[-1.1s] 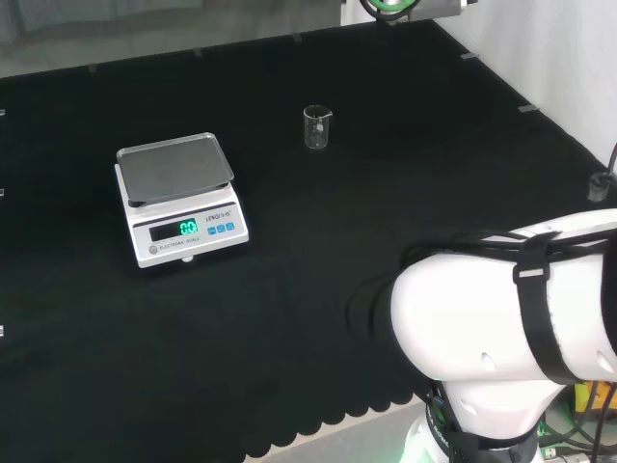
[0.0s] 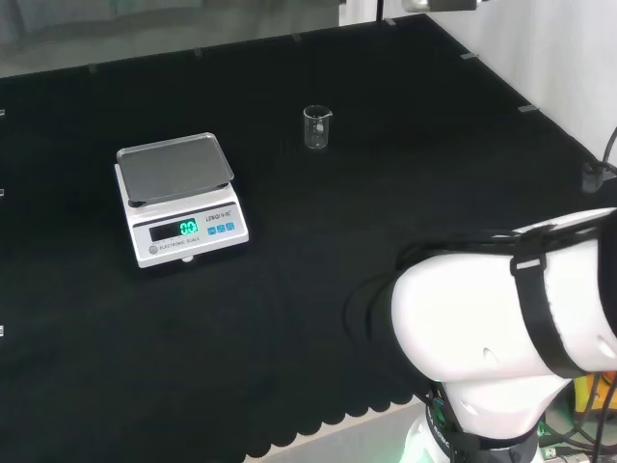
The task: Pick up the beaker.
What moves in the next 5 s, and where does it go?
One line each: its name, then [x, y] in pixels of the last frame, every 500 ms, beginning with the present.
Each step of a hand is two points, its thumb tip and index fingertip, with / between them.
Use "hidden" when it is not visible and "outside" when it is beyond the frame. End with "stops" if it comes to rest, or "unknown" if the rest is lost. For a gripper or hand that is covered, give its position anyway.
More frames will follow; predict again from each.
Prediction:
white robot hand: outside outside outside outside [244, 19]/[323, 8] [267, 36]/[339, 24] [285, 52]/[351, 42] [279, 69]/[344, 57] [277, 83]/[340, 69] [284, 97]/[340, 85] [291, 112]/[339, 100]

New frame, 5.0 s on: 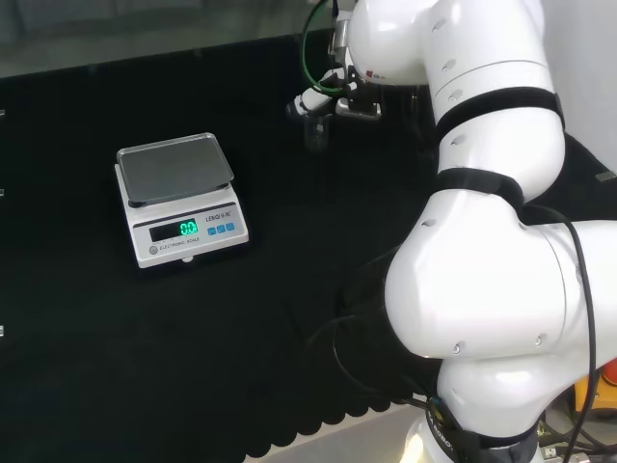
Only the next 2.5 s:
small clear glass beaker: [317, 128] [317, 128] [316, 130] [314, 133] [301, 127] [301, 117]
white robot hand: [291, 112]/[339, 100] [298, 115]/[335, 106] [301, 129]/[333, 120] [299, 132]/[328, 123] [287, 131]/[314, 118] [287, 122]/[314, 107]

